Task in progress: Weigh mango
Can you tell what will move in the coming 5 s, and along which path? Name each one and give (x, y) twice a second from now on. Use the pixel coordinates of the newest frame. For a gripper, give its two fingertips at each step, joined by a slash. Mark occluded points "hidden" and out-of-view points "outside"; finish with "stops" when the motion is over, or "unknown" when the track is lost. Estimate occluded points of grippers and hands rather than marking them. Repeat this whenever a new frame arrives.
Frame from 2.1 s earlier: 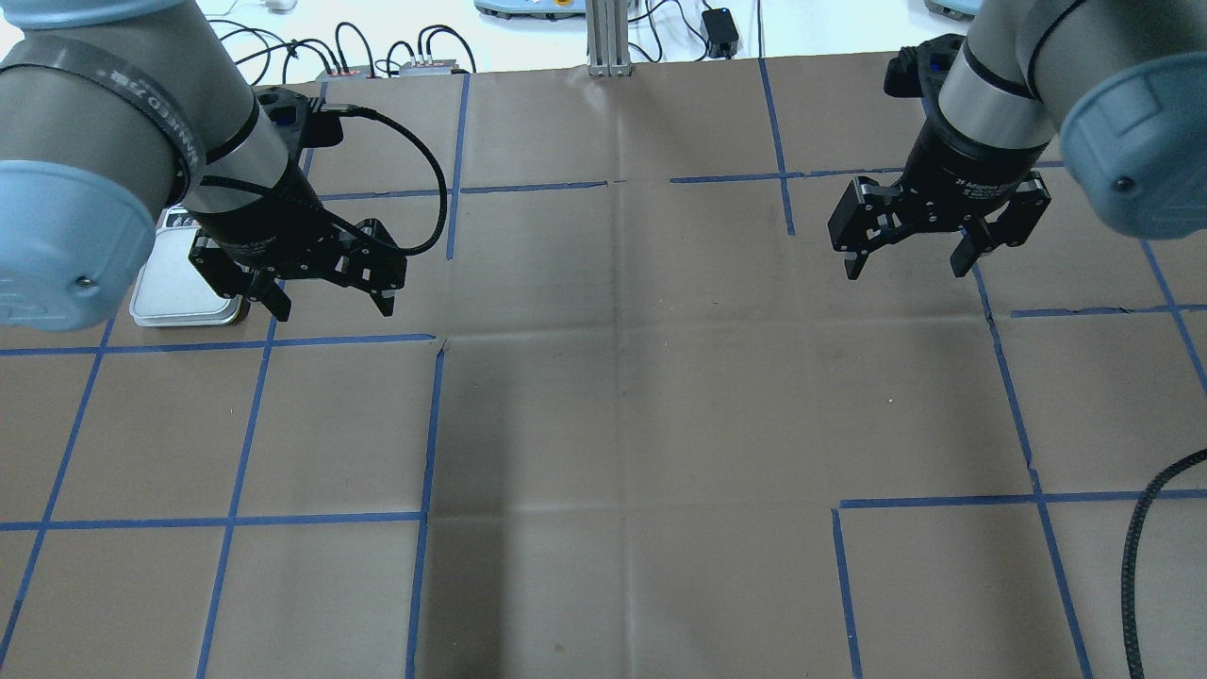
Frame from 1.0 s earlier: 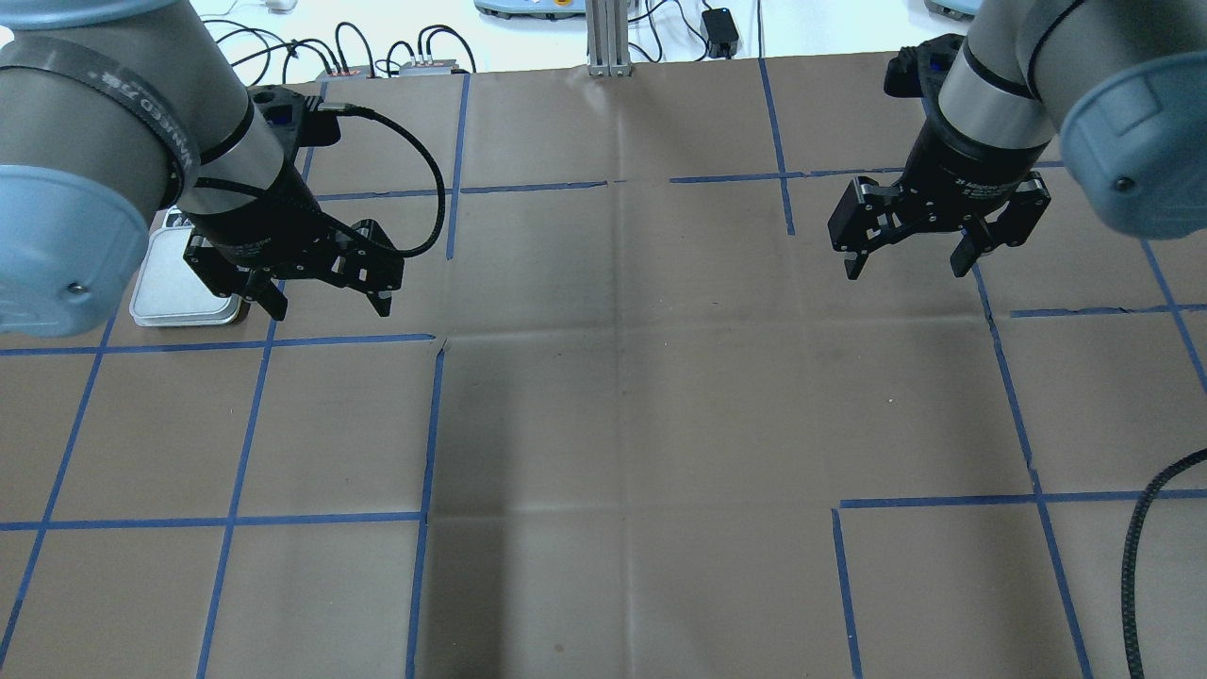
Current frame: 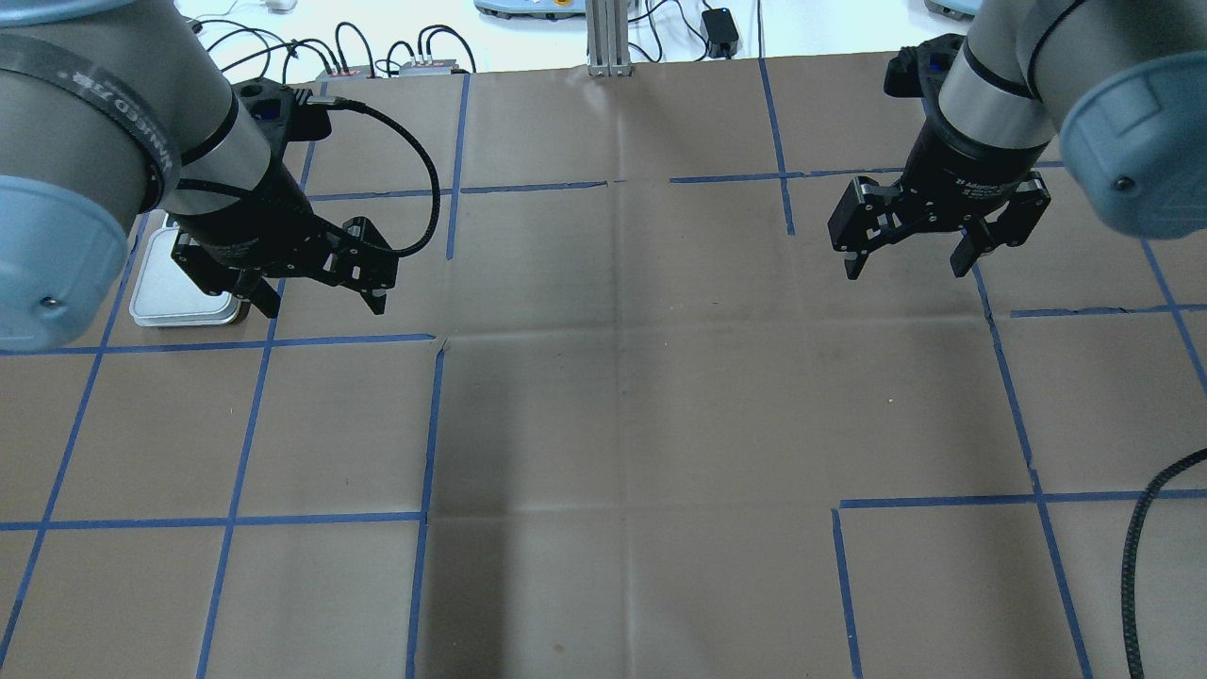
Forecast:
robot's left gripper: (282, 310)/(378, 307) (277, 317)/(375, 314) (276, 314)/(372, 313) (213, 303)/(307, 300) (117, 305)/(210, 298) (64, 276)/(150, 272) (17, 248)/(94, 250) outside/(28, 222) outside/(19, 221) outside/(33, 226) outside/(45, 231)

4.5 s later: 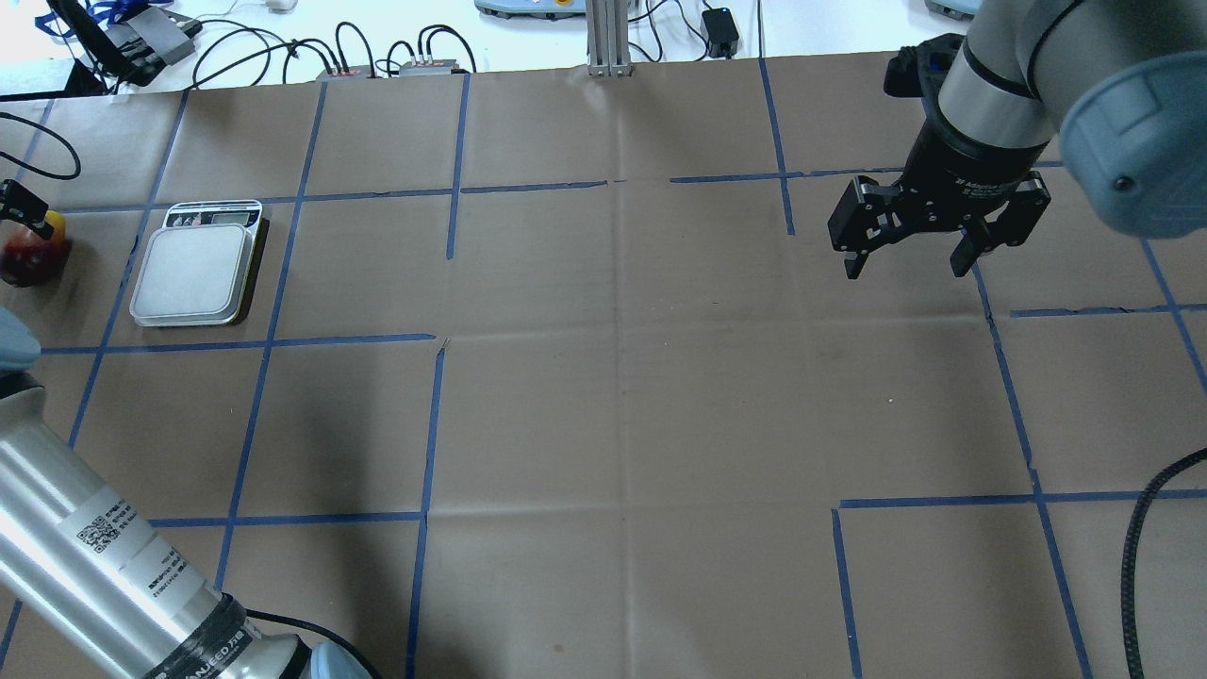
red-yellow mango: (34, 251) (35, 251) (37, 251) (33, 244) (33, 229) (73, 200) (103, 211) (155, 246) (170, 255) stops
robot's left gripper: outside/(34, 226) outside/(45, 231) (5, 235)/(53, 235) (12, 239)/(52, 239) (13, 212)/(54, 211) (66, 193)/(109, 191) (129, 227)/(172, 224) (141, 237)/(184, 235) (152, 242)/(194, 240) (148, 243)/(199, 240) (132, 215)/(199, 214)

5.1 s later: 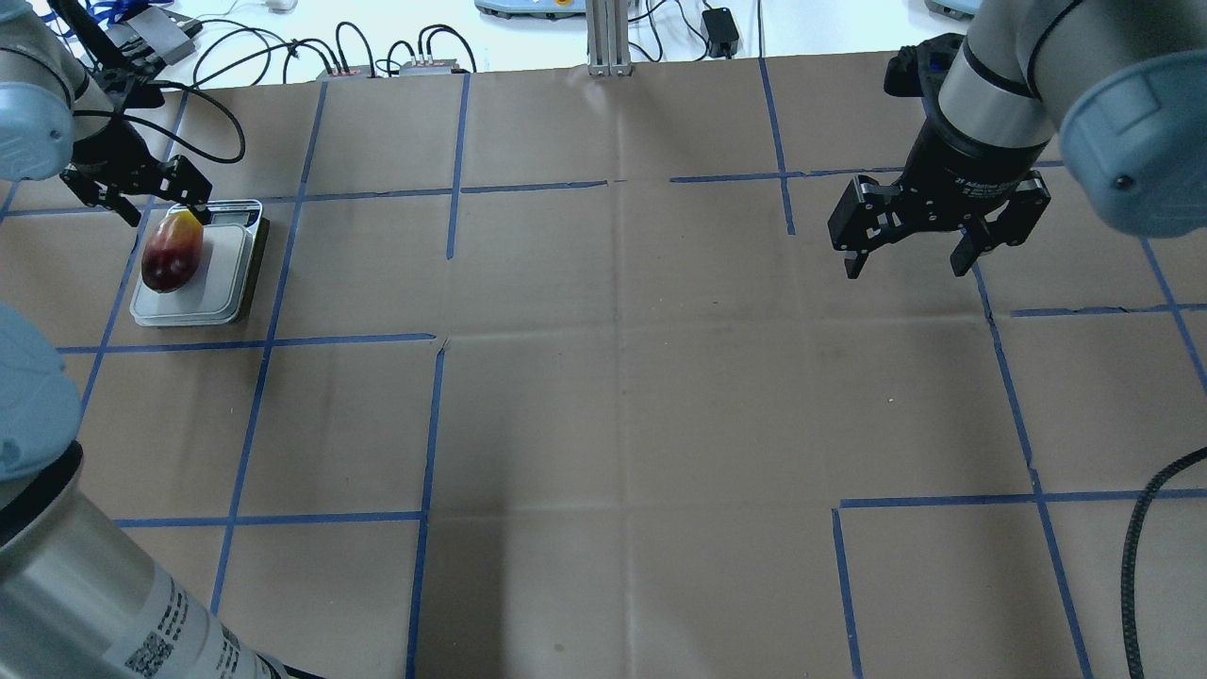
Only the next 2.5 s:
robot's left gripper: (134, 209)/(203, 209) (217, 217)/(294, 218) (320, 223)/(404, 229) (324, 235)/(410, 242) stops

